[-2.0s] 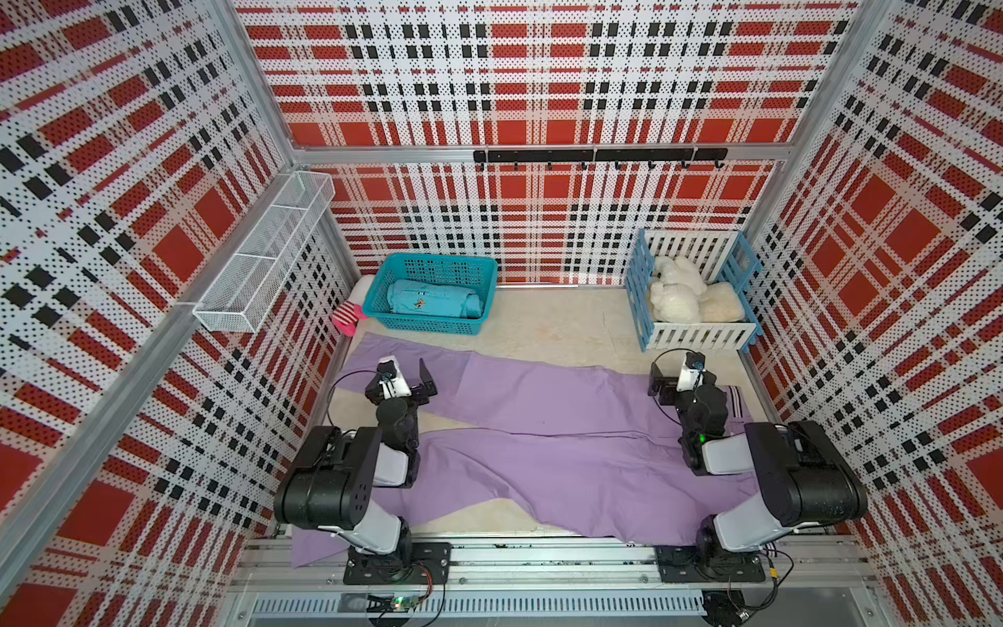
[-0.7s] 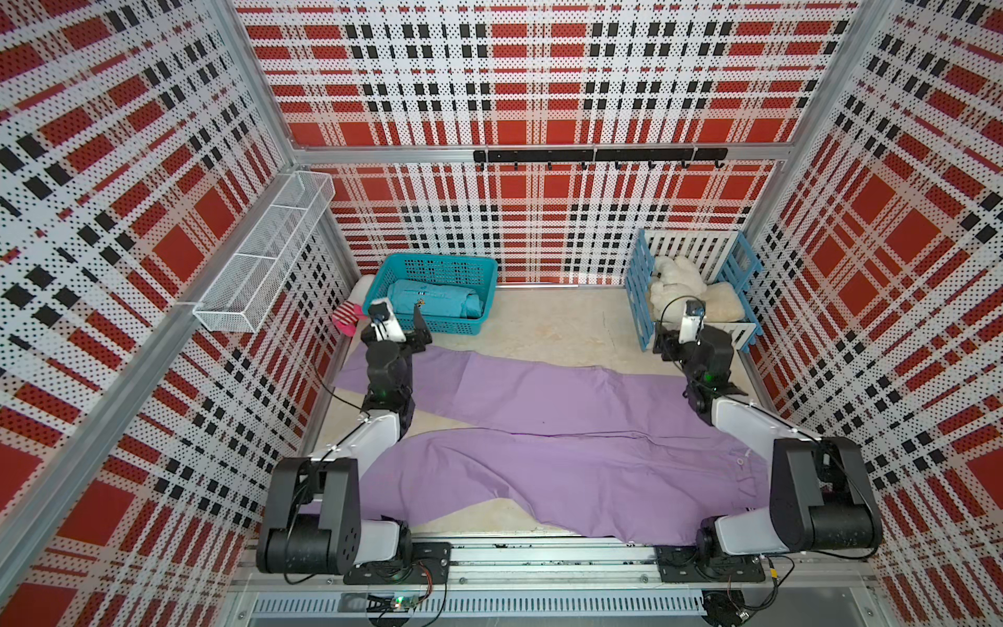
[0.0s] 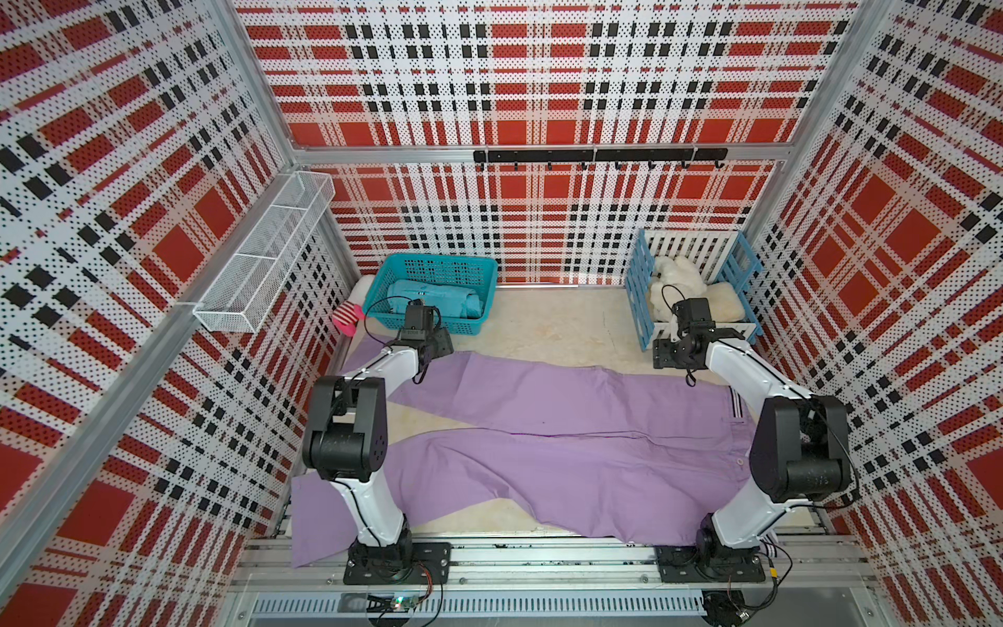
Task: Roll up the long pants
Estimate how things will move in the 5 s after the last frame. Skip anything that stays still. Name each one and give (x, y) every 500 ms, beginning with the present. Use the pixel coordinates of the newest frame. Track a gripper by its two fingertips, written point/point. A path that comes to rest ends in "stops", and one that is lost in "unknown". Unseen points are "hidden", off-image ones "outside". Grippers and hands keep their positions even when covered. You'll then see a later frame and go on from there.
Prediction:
purple long pants: (545, 444) (545, 444) (545, 444) (544, 441) (544, 439) (544, 436) (544, 436) (543, 428) (542, 419) stops
robot's left gripper: (423, 346)/(446, 339) (444, 375)/(459, 371) (443, 389)/(451, 386) (437, 377)/(444, 373) (442, 366)/(450, 362) (436, 399)/(444, 393) (454, 429)/(462, 424) (451, 413)/(458, 408) (454, 396)/(461, 392) (418, 438)/(424, 432) (407, 433)/(413, 427)
robot's right gripper: (656, 356)/(685, 357) (636, 375)/(661, 373) (640, 397)/(657, 396) (639, 392)/(656, 391) (633, 365)/(649, 362) (634, 388)/(650, 387) (627, 420)/(643, 420) (630, 416)/(645, 416) (633, 386)/(648, 385) (664, 400)/(681, 399) (661, 421)/(679, 421)

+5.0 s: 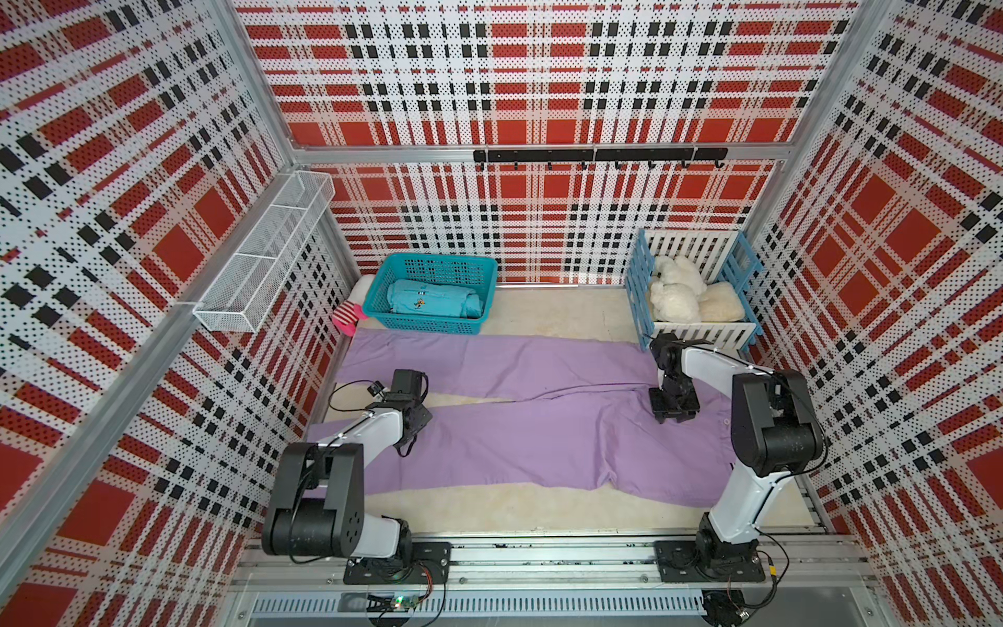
purple long pants: (542, 414) (541, 403) (538, 406) (538, 406) (538, 406) (538, 406) (538, 406) (538, 406) (538, 406) (538, 406) (546, 394)
robot's left gripper: (406, 431)/(412, 426) (414, 397)/(419, 392) (405, 366)/(412, 360) (400, 396)/(412, 385) (388, 424)/(399, 408) (375, 448)/(382, 431) (388, 441)/(393, 429) (391, 439)/(391, 438) (389, 438)/(389, 438) (389, 437)/(389, 437) (380, 415)/(380, 414)
robot's right gripper: (661, 421)/(679, 421) (659, 391)/(676, 391) (674, 372)/(674, 372) (626, 389)/(654, 382) (608, 438)/(628, 413) (615, 482)/(622, 449) (619, 486)/(624, 454) (625, 480)/(628, 460) (629, 489)/(631, 467) (632, 479)/(632, 478) (622, 416)/(622, 415)

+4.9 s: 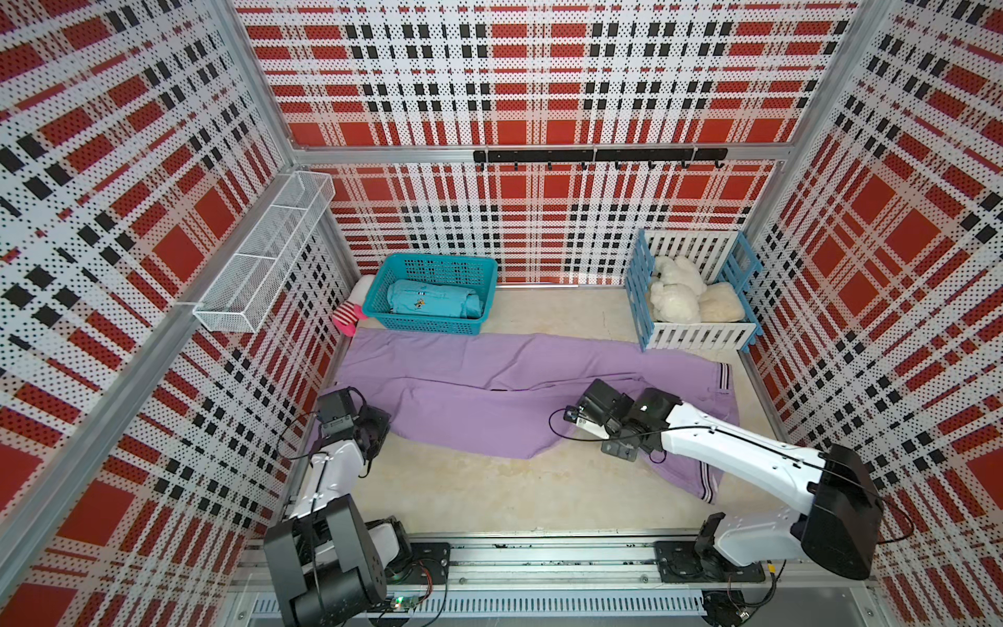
purple long pants: (542, 398) (557, 380) (553, 374) (552, 369) (550, 371) (550, 371) (550, 376) (553, 389) stops
robot's left gripper: (383, 424)/(383, 423) (370, 384)/(371, 383) (393, 347)/(394, 347) (407, 341)/(407, 341) (384, 322)/(388, 317) (384, 340)/(385, 338) (392, 371)/(393, 370) (375, 381)/(376, 379) (384, 370)/(385, 368) (398, 369)/(400, 367) (403, 372)/(404, 371)
robot's right gripper: (618, 430)/(618, 429) (645, 392)/(645, 391) (644, 362)/(644, 361) (637, 351)/(637, 351) (637, 329)/(659, 311) (622, 377)/(645, 372) (625, 388)/(649, 393) (651, 386)/(680, 393) (656, 365)/(679, 357) (657, 369)/(672, 358) (662, 390)/(674, 378)

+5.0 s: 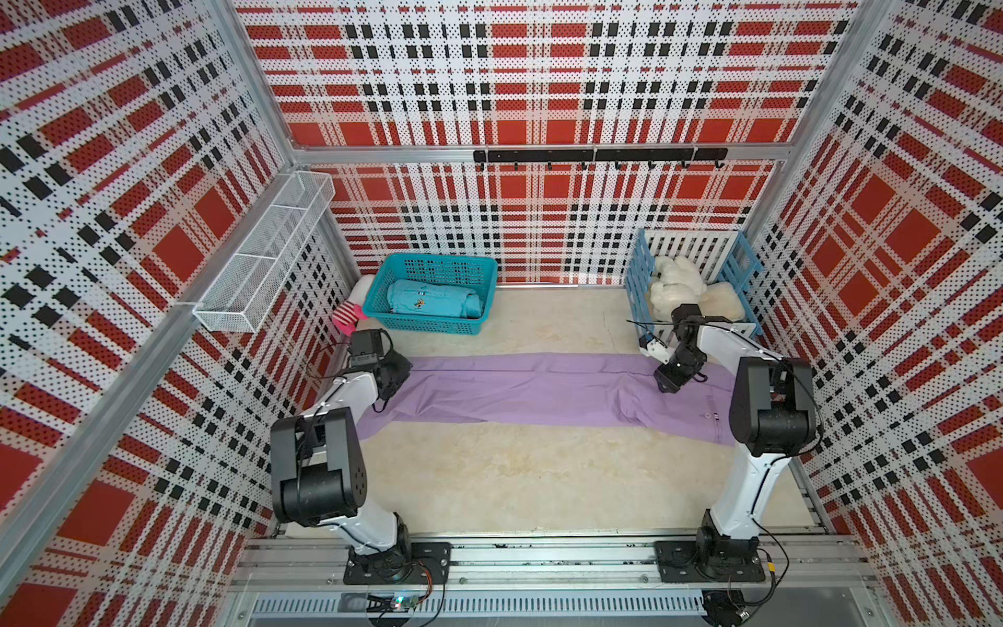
robot's left gripper: (403, 372)/(404, 371) (403, 373)/(405, 371) (403, 375)/(405, 373) (402, 375)/(404, 373) (400, 371)/(402, 369) (396, 374)/(399, 371) (393, 400)/(396, 396) (373, 409)/(375, 405) (397, 365)/(401, 362) (438, 357)/(443, 359) (462, 381)/(464, 384)
robot's right gripper: (662, 390)/(674, 378) (670, 386)/(670, 386) (673, 361)/(673, 360) (666, 358)/(666, 358) (662, 351)/(662, 350) (657, 345)/(678, 333) (622, 369)/(641, 367) (620, 415)/(641, 417) (590, 376)/(610, 371) (582, 384)/(600, 376) (583, 397)/(600, 387)

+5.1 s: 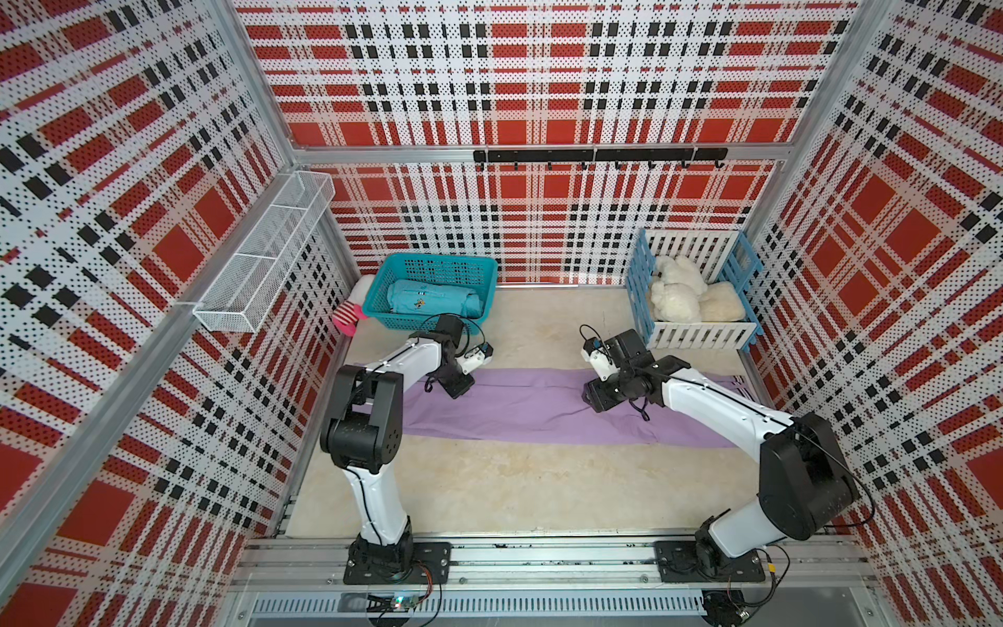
robot's left gripper: (463, 387)/(465, 390) (462, 380)/(474, 393) (446, 332)/(475, 354) (443, 319)/(473, 339) (451, 374)/(462, 394) (450, 369)/(457, 386) (454, 381)/(459, 393) (457, 379)/(457, 379) (458, 358)/(458, 359) (446, 368)/(446, 369) (459, 335)/(459, 335)
robot's right gripper: (583, 398)/(601, 389) (584, 402)/(602, 393) (584, 403)/(602, 393) (583, 400)/(601, 391) (582, 401)/(600, 392) (583, 404)/(602, 394) (584, 405)/(603, 395) (587, 406)/(605, 396) (588, 406)/(606, 396) (585, 397)/(603, 387) (603, 377)/(622, 368)

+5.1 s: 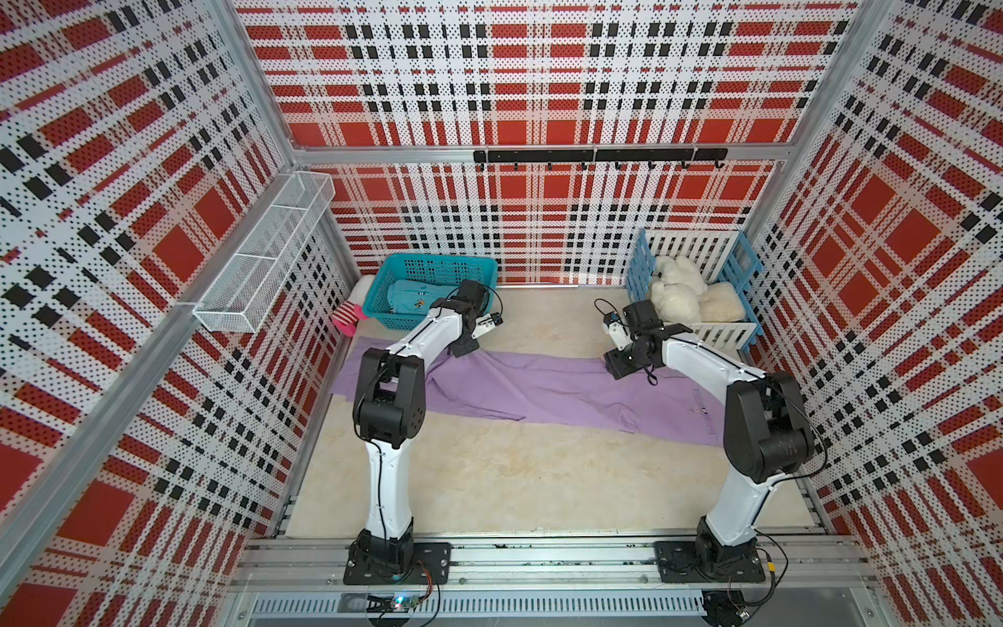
robot's left gripper: (456, 341)/(456, 341) (443, 353)/(444, 353) (430, 374)/(430, 374) (428, 373)/(428, 373) (428, 373)/(428, 373) (427, 372)/(427, 373) (419, 355)/(420, 356) (419, 355)/(419, 355) (425, 356)/(425, 356) (428, 362)/(429, 364) (409, 323)/(438, 346)
robot's right gripper: (608, 367)/(627, 359) (617, 363)/(632, 353) (637, 391)/(651, 381) (630, 372)/(642, 356) (631, 394)/(639, 380) (640, 392)/(641, 392) (652, 361)/(652, 361) (663, 367)/(664, 366) (647, 361)/(648, 361) (642, 369)/(643, 368) (643, 342)/(663, 328)

